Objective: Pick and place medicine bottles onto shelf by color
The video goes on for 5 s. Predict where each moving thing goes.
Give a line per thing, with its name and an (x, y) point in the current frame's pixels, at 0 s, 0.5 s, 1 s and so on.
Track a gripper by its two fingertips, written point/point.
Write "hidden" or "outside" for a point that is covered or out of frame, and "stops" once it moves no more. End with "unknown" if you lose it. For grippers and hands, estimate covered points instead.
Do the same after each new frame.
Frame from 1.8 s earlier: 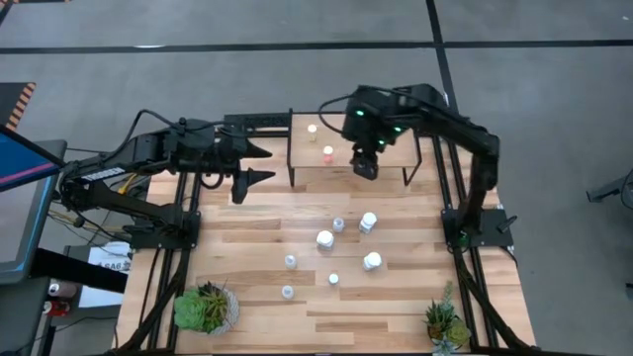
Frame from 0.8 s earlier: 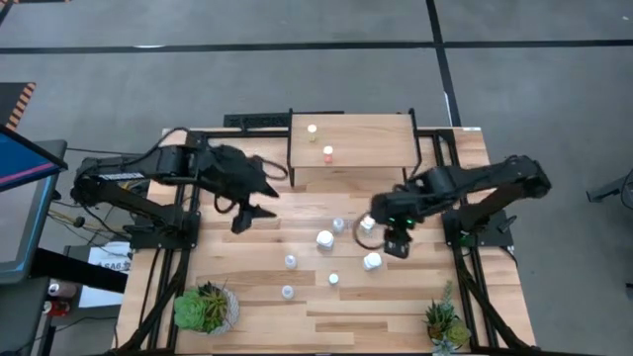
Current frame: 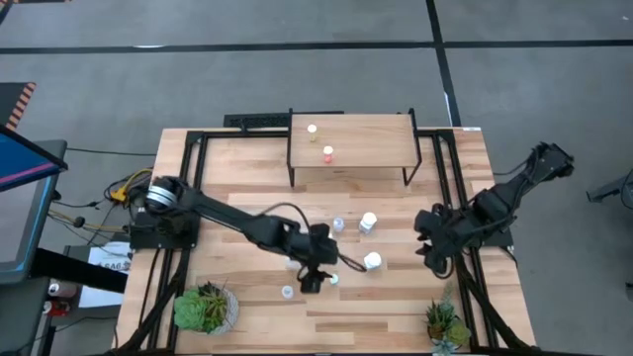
small teal bottle with white cap: (333, 280) (333, 280) (333, 280) (333, 280) hidden hidden (313, 163) (312, 157) (311, 151) stops
robot's left gripper: (335, 259)/(333, 275) (334, 270)/(331, 286) (336, 269)/(334, 286) (340, 271)/(338, 287) (340, 273)/(340, 280) (344, 225)/(343, 231) (311, 165)/(310, 171) (307, 145)/(306, 149) (312, 147)/(311, 152) stops
robot's right gripper: (416, 254)/(419, 241) (421, 259)/(423, 245) (421, 259)/(423, 245) (422, 258)/(423, 245) (423, 257)/(424, 244) (423, 257)/(424, 243) (419, 255)/(420, 242) (409, 245)/(413, 233) (403, 235)/(409, 224) stops

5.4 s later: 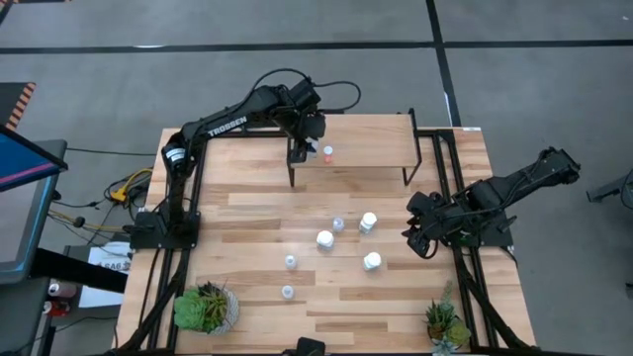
robot's left gripper: (317, 141)/(315, 151) (322, 130)/(320, 144) (305, 145)/(304, 157) (294, 163)/(294, 172) (259, 184)/(258, 188) (254, 197)/(254, 197) stops
robot's right gripper: (402, 235)/(408, 224) (401, 235)/(407, 224) (384, 214)/(391, 204) (351, 171)/(359, 161) (337, 168)/(343, 160) (336, 158)/(340, 154) (333, 155)/(336, 151) (334, 159)/(337, 155) (329, 162)/(332, 158) (329, 156)/(332, 152) (329, 155)/(332, 151)

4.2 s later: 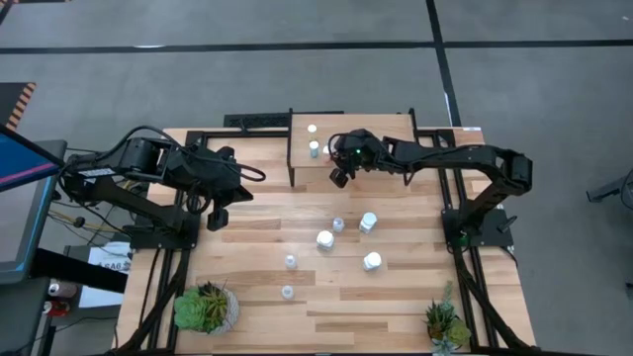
robot's left gripper: (253, 197)/(253, 198) (251, 198)/(251, 198) (251, 198)/(251, 198) (252, 198)/(252, 199) (276, 206)/(274, 216) (314, 229)/(312, 245) (324, 230)/(323, 245) (302, 207)/(301, 223) (281, 184)/(281, 201) (268, 182)/(268, 198) (261, 183)/(261, 199)
robot's right gripper: (330, 159)/(333, 155) (329, 156)/(332, 151) (329, 155)/(332, 150) (339, 152)/(343, 148) (387, 183)/(390, 178) (421, 216)/(427, 203) (423, 228)/(426, 212) (397, 233)/(396, 217) (380, 235)/(375, 220) (376, 238)/(372, 222) (377, 219)/(376, 203)

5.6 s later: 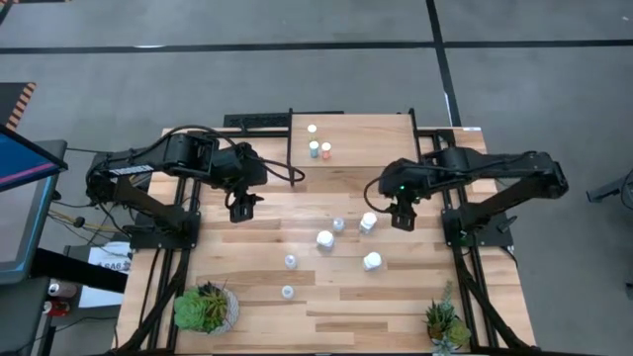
large white bottle with blue label: (368, 223) (368, 223) (368, 223) (368, 223) (368, 223) (368, 223) (370, 218) (372, 212) (374, 206) (384, 162) (389, 145)
robot's right gripper: (385, 211)/(387, 196) (378, 217)/(378, 201) (380, 225)/(375, 207) (371, 228)/(362, 208) (375, 225)/(367, 207) (370, 226)/(361, 209) (370, 228)/(361, 212) (369, 225)/(365, 214) (377, 215)/(375, 204) (387, 168)/(388, 157) (392, 128)/(393, 118)

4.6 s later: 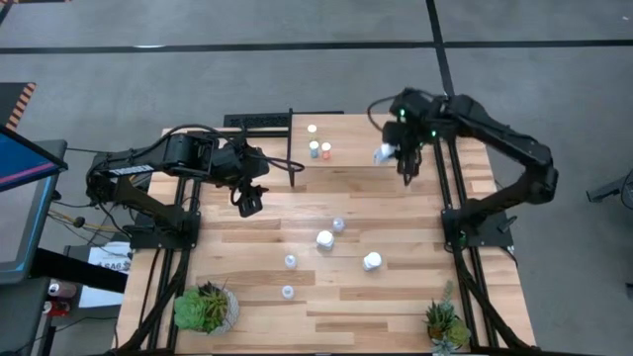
large white bottle with blue label: (386, 151) (390, 143) (394, 135) (398, 127) (399, 126) hidden (399, 126) stops
robot's right gripper: (389, 157)/(389, 146) (393, 128)/(395, 118) (394, 133)/(396, 124) (397, 130)/(400, 116) (384, 124)/(387, 108) (384, 172)/(382, 155) (411, 236)/(409, 218) (401, 266)/(398, 248) (395, 267)/(392, 250) (385, 267)/(381, 250) (373, 271)/(369, 254)

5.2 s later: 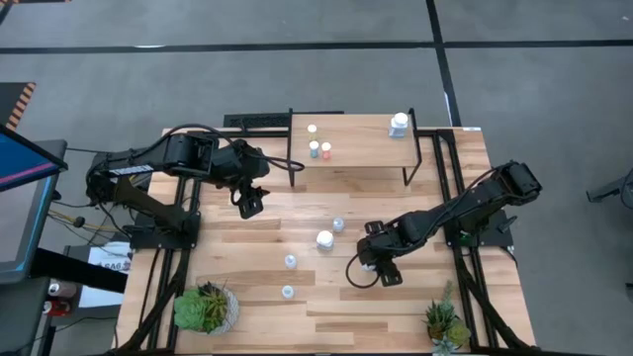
large white bottle with blue label: (371, 261) (378, 221) (384, 180) (389, 159) (394, 143) stops
robot's left gripper: (264, 176)/(268, 192) (264, 176)/(268, 192) (264, 176)/(269, 192) (266, 176)/(270, 191) (266, 176)/(270, 192) (266, 176)/(270, 192) (269, 180)/(273, 196) (306, 207)/(305, 222) (305, 216)/(305, 231) (312, 226)/(311, 240) (336, 240)/(336, 254)
robot's right gripper: (374, 271)/(369, 254) (376, 258)/(374, 248) (384, 190)/(384, 180) (390, 154)/(392, 145) (391, 148)/(394, 135) (387, 135)/(391, 120) (389, 160)/(391, 145) (410, 201)/(409, 186) (423, 232)/(423, 217) (433, 254)/(432, 238) (436, 259)/(434, 242)

